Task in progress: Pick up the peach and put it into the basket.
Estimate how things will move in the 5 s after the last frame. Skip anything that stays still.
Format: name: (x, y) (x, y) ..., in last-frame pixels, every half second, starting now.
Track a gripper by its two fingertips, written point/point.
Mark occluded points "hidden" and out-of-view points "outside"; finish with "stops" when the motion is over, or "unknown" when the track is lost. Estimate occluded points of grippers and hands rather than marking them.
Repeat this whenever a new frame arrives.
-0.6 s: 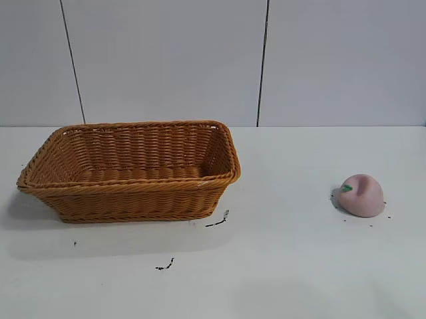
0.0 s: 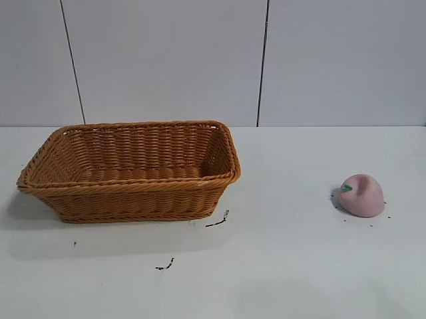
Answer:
pink peach: (361, 195) (361, 195) (361, 195) (361, 195) (362, 195) (368, 176) (361, 93) (275, 37) (153, 93) (140, 156) (146, 174)
black robot gripper: outside outside (357, 148)/(425, 150) (341, 177)/(405, 179) (342, 198)/(396, 198) (368, 181)/(385, 175) (360, 97)/(376, 89) (274, 40)/(289, 32) (154, 99)/(164, 91) (135, 160)/(151, 151) (115, 158)/(171, 142)

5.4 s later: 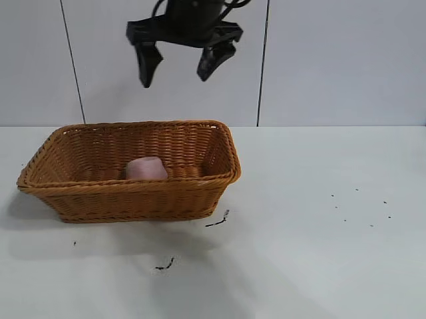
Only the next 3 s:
black robot gripper: (146, 88)/(203, 81) (288, 74)/(341, 72) (324, 57)/(382, 56) (400, 32)/(424, 32) outside outside outside

